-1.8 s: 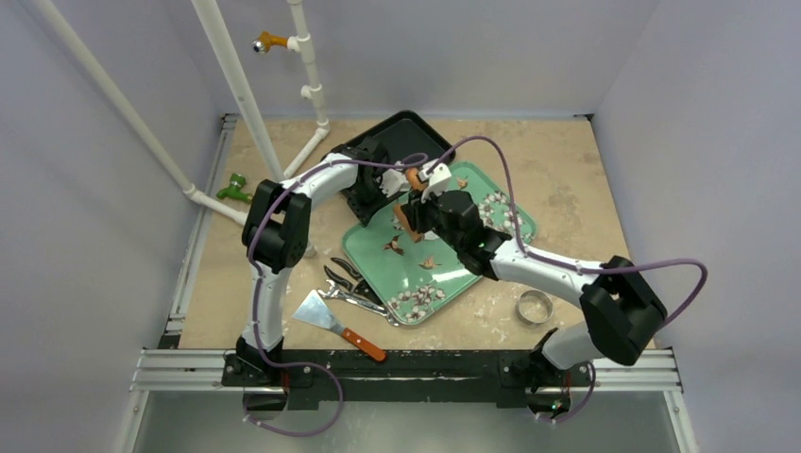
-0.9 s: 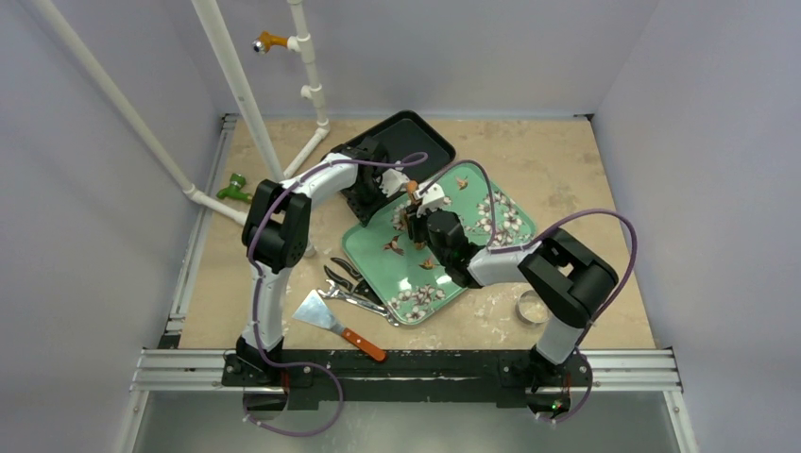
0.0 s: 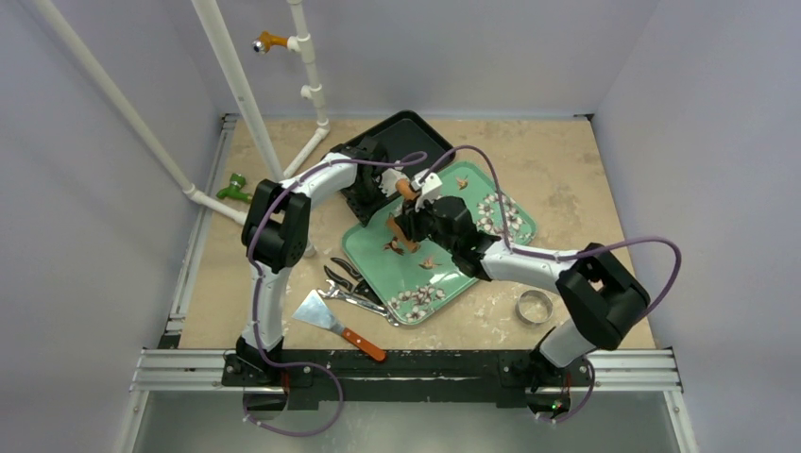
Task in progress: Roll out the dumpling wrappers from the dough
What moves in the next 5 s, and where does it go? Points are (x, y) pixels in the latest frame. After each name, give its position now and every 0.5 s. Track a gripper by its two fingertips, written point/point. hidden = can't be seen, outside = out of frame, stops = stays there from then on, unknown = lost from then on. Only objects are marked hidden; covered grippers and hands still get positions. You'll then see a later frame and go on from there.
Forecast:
wooden dough roller: (404, 218) (428, 212) (419, 219) (412, 218) (406, 222) (413, 209) (431, 209) (424, 217) (416, 222) (416, 228) (442, 205)
robot's right gripper: (397, 217)/(403, 214) (421, 209)/(428, 206) (413, 221)/(421, 218) (405, 219)/(413, 217) (398, 224)/(405, 222) (395, 215)/(402, 212) (433, 208)/(441, 206) (417, 220)/(424, 219) (409, 223)/(417, 221) (408, 227)/(415, 224) (436, 206)/(444, 205)

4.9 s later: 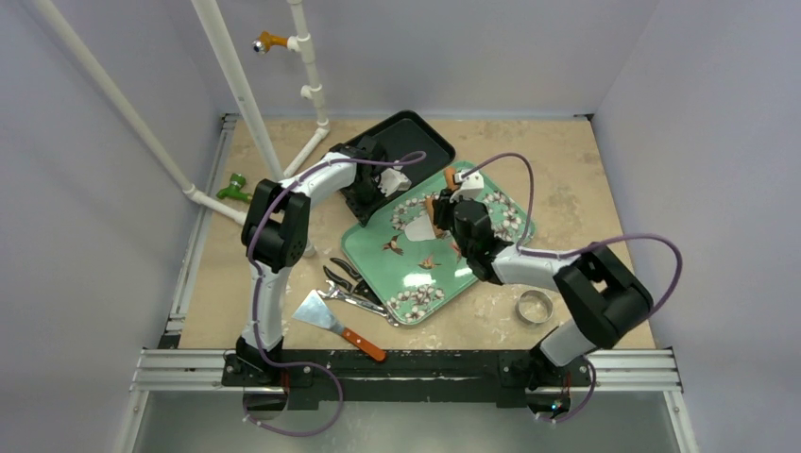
wooden dough roller: (441, 204) (455, 212) (464, 216) (447, 212) (451, 212) (457, 214) (461, 216) (452, 212) (462, 218) (460, 213) (447, 212)
robot's right gripper: (434, 201)/(442, 200) (453, 209)/(461, 210) (468, 215)/(476, 217) (440, 198)/(448, 198) (443, 205)/(451, 205) (462, 212)/(469, 214) (462, 212)/(470, 213) (438, 206)/(446, 206) (458, 213)/(466, 215) (458, 210)/(466, 210) (436, 208)/(443, 209)

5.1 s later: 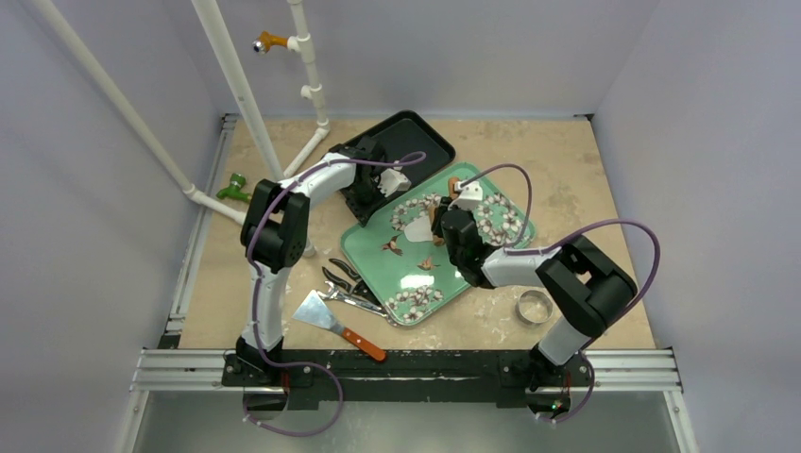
wooden dough roller: (443, 212) (458, 218) (475, 219) (435, 214) (430, 215) (439, 219) (448, 222) (456, 221) (463, 220) (470, 218) (482, 183)
robot's right gripper: (438, 209)/(446, 210) (454, 212)/(462, 214) (474, 215)/(481, 217) (422, 206)/(429, 206) (431, 211)/(439, 212) (448, 212)/(456, 215) (455, 214)/(462, 218) (458, 217)/(465, 220) (465, 221)/(472, 225) (468, 216)/(476, 218) (485, 172)/(492, 174)

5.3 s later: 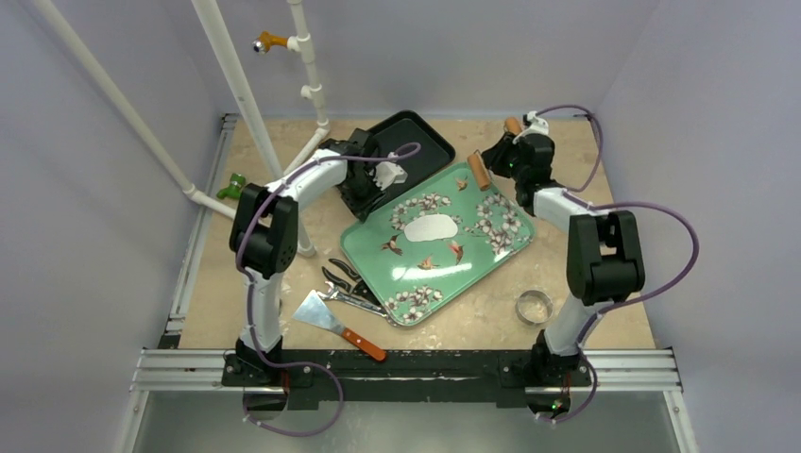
metal ring cutter: (534, 307) (534, 307) (534, 307) (534, 307) (534, 307) (534, 307) (534, 307) (534, 307) (530, 300) (511, 267) hidden
robot's left gripper: (360, 215)/(364, 221) (360, 213)/(365, 219) (359, 217)/(364, 224) (357, 216)/(364, 225) (352, 227)/(362, 243) (361, 240)/(370, 255) (361, 232)/(372, 248) (360, 231)/(370, 246) stops
robot's right gripper: (485, 154)/(491, 156) (479, 164)/(484, 166) (483, 170)/(497, 178) (492, 167)/(521, 176) (500, 182)/(537, 189) (501, 232)/(537, 242) (501, 259)/(535, 275) (504, 288)/(528, 303) (509, 289)/(512, 291) (503, 261)/(505, 262) (428, 230)/(429, 229)

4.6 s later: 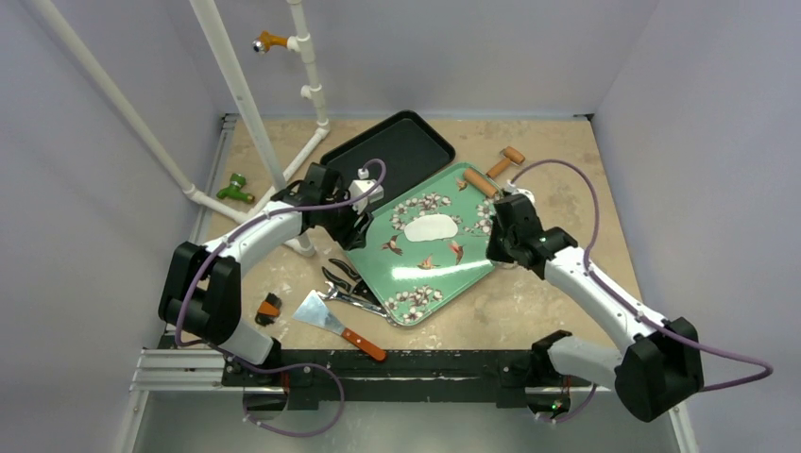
metal ring cutter: (504, 255) hidden hidden hidden hidden hidden hidden hidden (432, 225) stops
robot's left gripper: (354, 230)/(365, 244) (359, 224)/(370, 237) (370, 202)/(388, 215) (387, 195)/(405, 210) (401, 204)/(405, 208) (399, 211)/(400, 212) (392, 208)/(393, 209) (413, 207)/(414, 208) (430, 211)/(431, 212) (432, 216)/(433, 217) (427, 210)/(428, 211)
robot's right gripper: (488, 250)/(490, 250) (422, 236)/(423, 234) (411, 243)/(411, 241) (403, 239)/(403, 238) (401, 237)/(402, 236) (397, 237)/(400, 229) (399, 255)/(412, 229) (442, 229)/(477, 218) (478, 216)/(515, 220) (462, 220)/(486, 222) (445, 218)/(460, 219)

